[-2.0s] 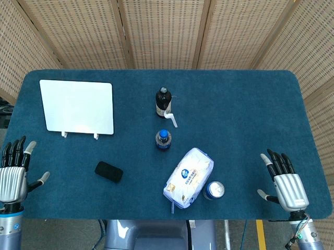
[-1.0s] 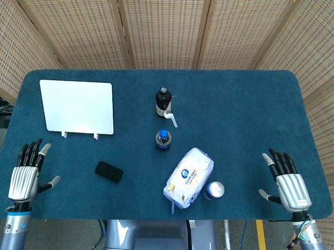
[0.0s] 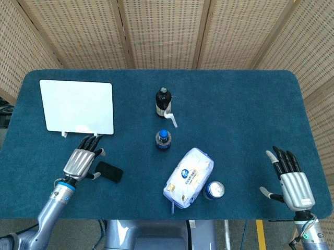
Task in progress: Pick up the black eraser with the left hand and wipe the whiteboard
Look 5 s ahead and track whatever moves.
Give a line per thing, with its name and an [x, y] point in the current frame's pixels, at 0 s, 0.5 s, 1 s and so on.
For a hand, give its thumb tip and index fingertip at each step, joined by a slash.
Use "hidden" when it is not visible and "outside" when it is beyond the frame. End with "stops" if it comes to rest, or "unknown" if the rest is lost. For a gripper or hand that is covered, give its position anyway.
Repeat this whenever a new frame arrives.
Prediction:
black eraser: [109, 172] [109, 172] [109, 172] [109, 171] [110, 171] [103, 157] [89, 134] [82, 117] [87, 112] [88, 109] [89, 110]
left robot hand: [100, 174]/[104, 155] [104, 178]/[111, 159] [105, 179]/[112, 160] [108, 180]/[115, 162] [110, 179]/[116, 163] [103, 166]/[108, 150] [89, 144]/[92, 127] [82, 127]/[85, 109] [87, 122]/[90, 104] [88, 119]/[93, 101] [88, 120]/[95, 102]
right robot hand: [260, 188]/[267, 152] [261, 186]/[269, 150] [261, 185]/[269, 149] [261, 185]/[268, 149] [261, 185]/[270, 149] [261, 185]/[269, 149] [261, 185]/[269, 149] [261, 184]/[269, 148] stops

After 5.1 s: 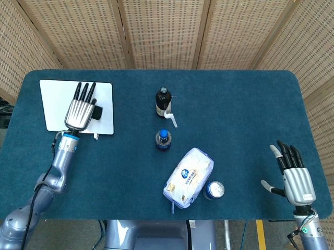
left robot hand: [88, 120]/[95, 102] [87, 122]/[94, 104] [86, 124]/[94, 106] [85, 124]/[93, 106] [85, 124]/[92, 106] [85, 123]/[91, 105] [86, 123]/[91, 104] [87, 123]/[90, 103] [87, 122]/[90, 103] [90, 123]/[91, 103] [95, 123]/[92, 102]

